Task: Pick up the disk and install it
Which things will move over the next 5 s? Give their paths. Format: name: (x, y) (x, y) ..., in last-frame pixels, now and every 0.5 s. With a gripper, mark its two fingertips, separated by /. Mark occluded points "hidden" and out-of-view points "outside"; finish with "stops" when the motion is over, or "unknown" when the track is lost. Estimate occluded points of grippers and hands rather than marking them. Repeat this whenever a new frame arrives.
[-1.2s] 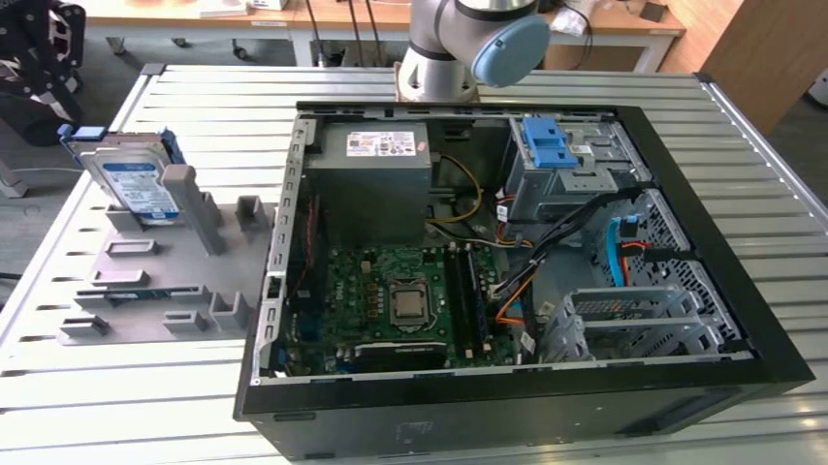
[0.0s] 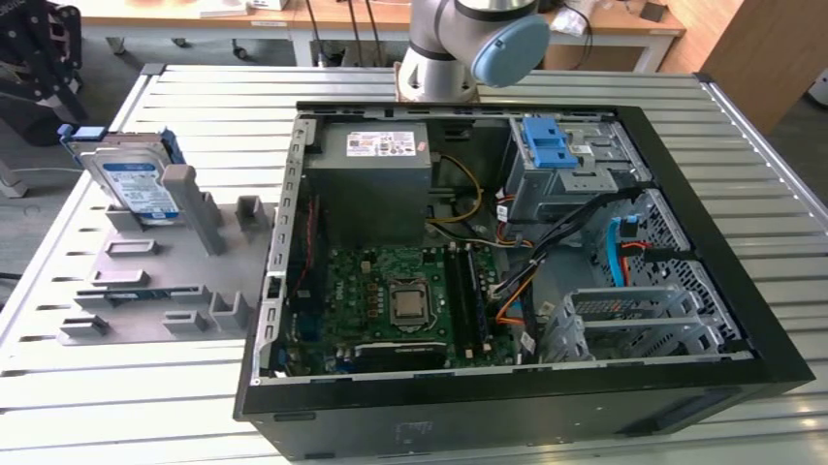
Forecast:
gripper: (78, 122)/(78, 122) (83, 122)/(83, 122) (87, 118)/(78, 127) (91, 112)/(74, 133) (96, 109)/(71, 139) (99, 113)/(75, 145) (100, 117)/(78, 150) stops

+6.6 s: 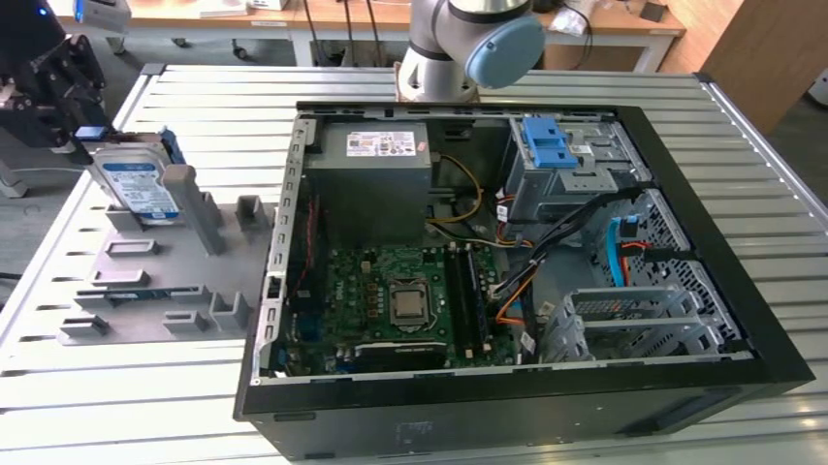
gripper: (107, 136)/(86, 166) (107, 139)/(89, 166) (108, 142)/(91, 169) (109, 144)/(91, 170) (110, 146)/(92, 172) (111, 149)/(95, 176) (112, 150)/(95, 177) (111, 154)/(98, 175) stops

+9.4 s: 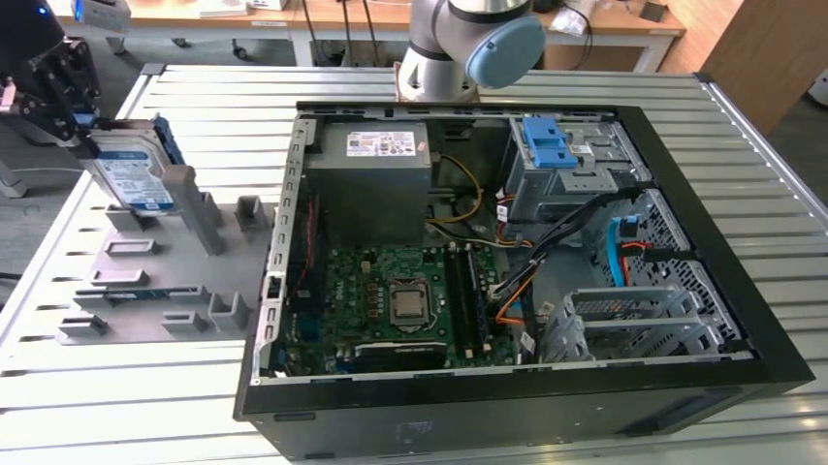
hard disk in blue caddy: (129, 167) (129, 165) (128, 163) (127, 161) (125, 159) (123, 156) (122, 152) (120, 150) (118, 147) (116, 144) (114, 141)
gripper: (101, 145)/(91, 160) (100, 144)/(90, 159) (99, 142)/(89, 157) (98, 140)/(88, 155) (96, 137)/(85, 152) (94, 134)/(83, 149) (92, 130)/(81, 146) (89, 127)/(79, 142) (87, 124)/(76, 139) (85, 121)/(74, 136) (83, 117)/(72, 133)

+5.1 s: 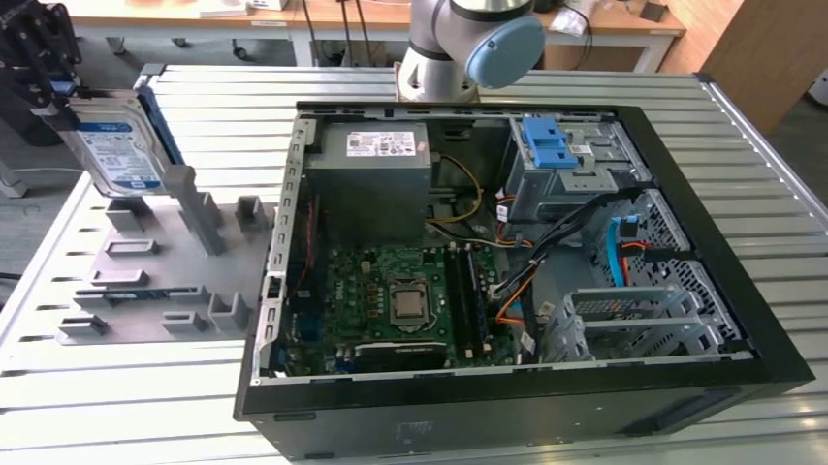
hard disk in blue caddy: (114, 141) (112, 137) (110, 133) (107, 130) (104, 125) (102, 119) (100, 114) (97, 108) (94, 103) (91, 97) (89, 92)
gripper: (82, 117)/(71, 132) (80, 113)/(68, 128) (77, 109)/(65, 124) (74, 104)/(62, 119) (70, 98)/(58, 113) (67, 93)/(54, 108) (63, 87)/(50, 102) (59, 81)/(46, 96) (54, 74)/(41, 89) (50, 67)/(36, 82) (46, 62)/(32, 76)

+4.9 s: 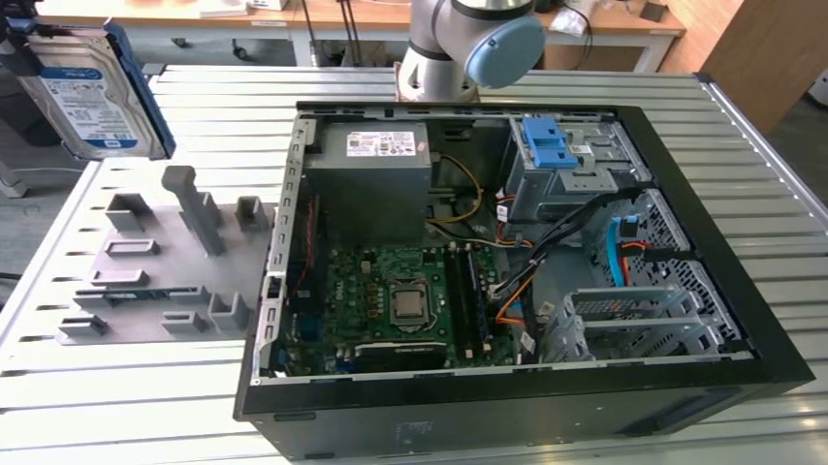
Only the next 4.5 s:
hard disk in blue caddy: (89, 93) (87, 88) (84, 83) (81, 78) (79, 73) (76, 67) (73, 62) (70, 57) (66, 52) (63, 46)
gripper: (47, 63)/(33, 77) (43, 57)/(29, 72) (39, 51)/(25, 66) (36, 46)/(21, 60) (33, 40)/(17, 54) (29, 34)/(13, 48) (25, 28)/(9, 42) (21, 21)/(5, 35) (16, 14)/outside (11, 7)/outside

